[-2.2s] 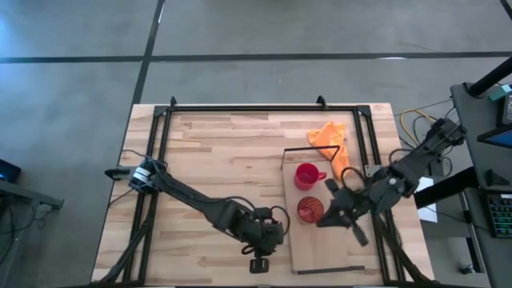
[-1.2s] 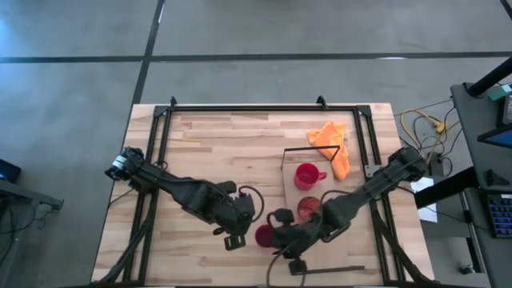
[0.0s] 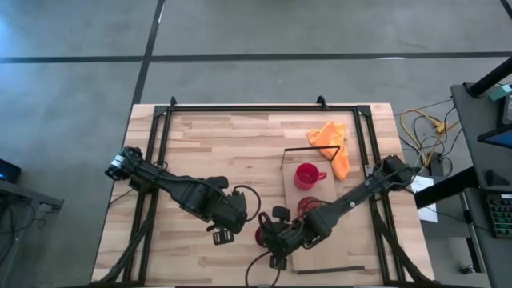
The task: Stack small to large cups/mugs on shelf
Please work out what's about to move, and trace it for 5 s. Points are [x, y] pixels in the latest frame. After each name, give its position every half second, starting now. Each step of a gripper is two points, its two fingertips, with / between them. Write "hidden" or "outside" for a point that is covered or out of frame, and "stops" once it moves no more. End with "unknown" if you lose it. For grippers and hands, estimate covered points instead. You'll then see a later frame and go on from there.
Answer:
purple plastic cup: [266, 236] [266, 236] [266, 236] [266, 236] [266, 236] [266, 236] [268, 243] [296, 236] [307, 237] [313, 241] [316, 243]
robot's right gripper: [263, 243]/[263, 239] [264, 246]/[264, 242] [264, 246]/[264, 242] [264, 249]/[264, 244] [264, 249]/[264, 244] [263, 250]/[264, 245] [266, 246]/[266, 246] [287, 247]/[287, 247] [306, 252]/[306, 252] [303, 255]/[303, 254] [304, 255]/[304, 255]

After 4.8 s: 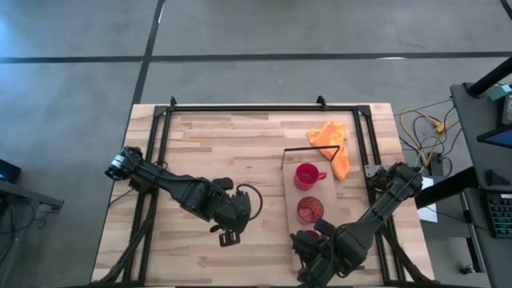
robot's left gripper: [239, 215]/[240, 218] [239, 216]/[239, 219] [238, 216]/[239, 219] [238, 216]/[239, 219] [238, 216]/[239, 219] [240, 217]/[241, 220] [242, 218]/[242, 221] [242, 218]/[242, 221] [243, 219]/[244, 222] [244, 218]/[245, 221] [231, 183]/[232, 186]
robot's right gripper: [303, 255]/[303, 255] [305, 258]/[307, 255] [306, 257]/[308, 253] [314, 253]/[315, 249] [319, 255]/[320, 250] [297, 224]/[297, 224] [293, 212]/[293, 212] [295, 212]/[295, 212] [296, 211]/[296, 211] [301, 201]/[301, 201] [328, 194]/[328, 194]

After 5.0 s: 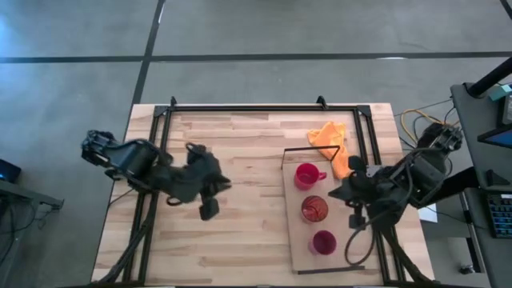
robot's left gripper: [231, 183]/[232, 186] [224, 153]/[226, 156] [235, 122]/[237, 124] [224, 124]/[224, 127] [202, 141]/[202, 144] [196, 147]/[195, 149] [187, 149]/[186, 151] [191, 150]/[191, 152] [194, 150]/[194, 151] [199, 154]/[199, 154] [198, 153]/[198, 153]
robot's right gripper: [328, 194]/[328, 194] [325, 185]/[325, 185] [309, 144]/[309, 144] [308, 145]/[308, 145] [324, 150]/[324, 150] [338, 153]/[338, 153] [340, 159]/[340, 159] [336, 163]/[336, 163] [334, 162]/[334, 162] [329, 164]/[329, 164] [325, 167]/[325, 167]

